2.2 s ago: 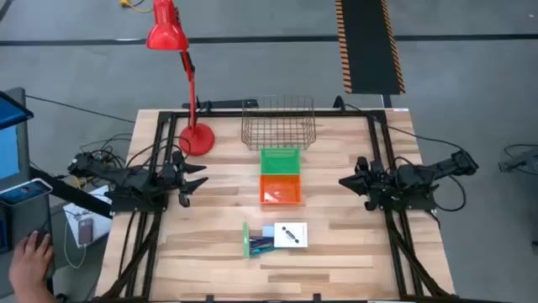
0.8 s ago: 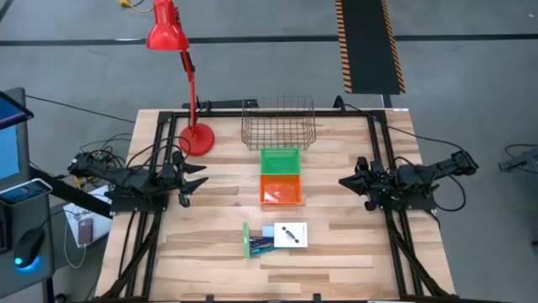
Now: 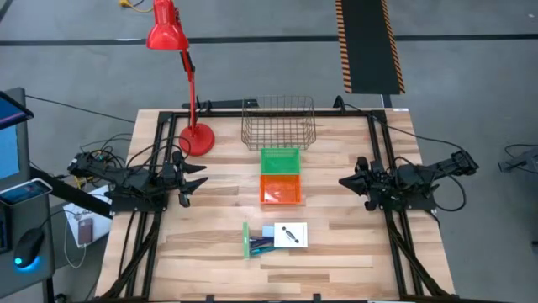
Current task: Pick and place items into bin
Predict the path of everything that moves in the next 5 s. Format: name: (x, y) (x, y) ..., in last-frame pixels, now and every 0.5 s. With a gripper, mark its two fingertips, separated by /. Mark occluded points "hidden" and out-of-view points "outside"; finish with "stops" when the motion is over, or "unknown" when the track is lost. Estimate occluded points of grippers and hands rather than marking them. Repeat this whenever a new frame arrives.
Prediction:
robot's left gripper: (207, 169)/(209, 178) (207, 169)/(209, 178) (207, 169)/(209, 178) (207, 168)/(209, 178) (202, 181)/(200, 192) (210, 189)/(206, 202) (234, 207)/(229, 218) (246, 213)/(239, 220) (248, 223)/(240, 228) (243, 228)/(233, 230) (249, 231)/(239, 232)

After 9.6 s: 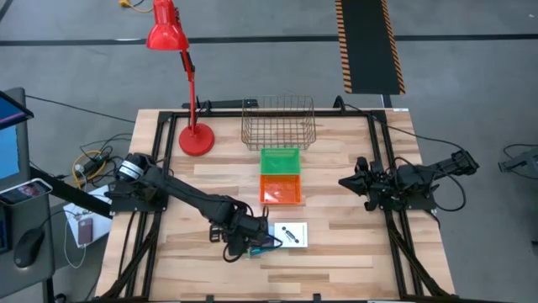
white notepad with green edge: (247, 240) (247, 240) (247, 240) (247, 240) (247, 240) (247, 239) (247, 239) (251, 234) (265, 217) (279, 190) (282, 187)
robot's left gripper: (250, 237)/(240, 239) (250, 237)/(240, 239) (250, 237)/(240, 238) (250, 238)/(240, 239) (249, 238)/(241, 239) (245, 238)/(243, 238) (242, 236)/(240, 236) (246, 233)/(244, 234) (277, 198)/(275, 200) (280, 181)/(280, 184) (278, 186)/(277, 188)

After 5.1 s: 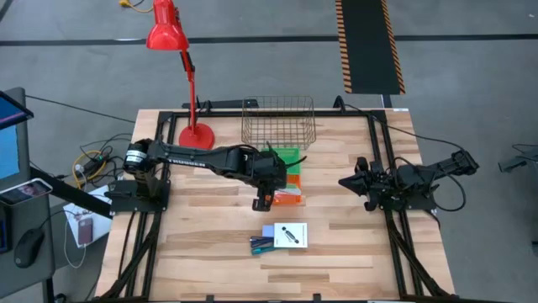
robot's left gripper: (278, 186)/(278, 189) (277, 191)/(277, 193) (278, 188)/(277, 192) (278, 187)/(277, 194) (283, 188)/(281, 196) (269, 173)/(266, 183) (237, 178)/(236, 186) (218, 174)/(217, 181) (217, 159)/(218, 166) stops
robot's right gripper: (339, 182)/(339, 182) (339, 182)/(339, 182) (339, 182)/(339, 182) (339, 182)/(339, 182) (339, 182)/(339, 182) (339, 182)/(339, 182) (339, 182)/(339, 182) (339, 182)/(339, 182) (339, 179)/(339, 179) (343, 160)/(343, 160) (338, 178)/(338, 178)

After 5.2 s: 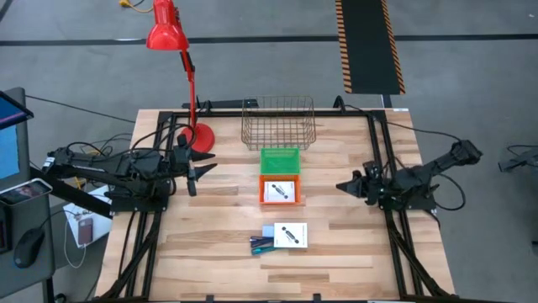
robot's right gripper: (336, 187)/(336, 187) (331, 205)/(331, 205) (330, 217)/(330, 217) (332, 227)/(332, 227) (326, 231)/(328, 230) (315, 239)/(319, 238) (309, 246)/(313, 246) (307, 248)/(311, 247) (306, 248)/(310, 247) (306, 251)/(311, 249) (302, 253)/(307, 252)

